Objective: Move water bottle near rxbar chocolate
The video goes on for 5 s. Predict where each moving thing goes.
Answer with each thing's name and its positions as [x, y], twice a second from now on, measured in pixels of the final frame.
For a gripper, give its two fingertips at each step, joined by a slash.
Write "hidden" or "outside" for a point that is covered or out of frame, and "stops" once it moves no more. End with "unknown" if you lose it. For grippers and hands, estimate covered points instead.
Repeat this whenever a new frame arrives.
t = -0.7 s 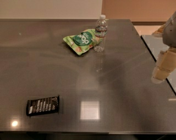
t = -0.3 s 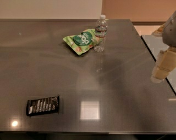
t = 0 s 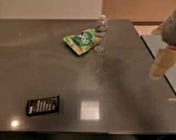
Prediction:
robot gripper: [153, 78]/[152, 33] [141, 67]/[144, 27] [130, 56]/[137, 23] [121, 48]/[130, 20] [113, 42]/[125, 18] [106, 37]/[120, 17] [101, 36]/[115, 17] [96, 35]/[109, 20] [96, 32]/[104, 23] [96, 30]/[101, 24] [95, 32]/[100, 25]

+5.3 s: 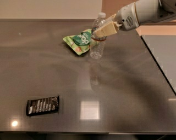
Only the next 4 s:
clear plastic water bottle: [98, 37] [92, 43] [84, 51] [76, 56] [68, 60] [64, 64] [61, 68] [59, 69] [60, 68]
robot gripper: [94, 34]/[99, 26] [88, 42]/[93, 32] [79, 51]/[84, 39] [71, 56]/[76, 44] [64, 62]/[68, 49] [60, 66]/[64, 53] [56, 70]/[60, 57] [55, 71]/[59, 58] [55, 69]/[60, 57]

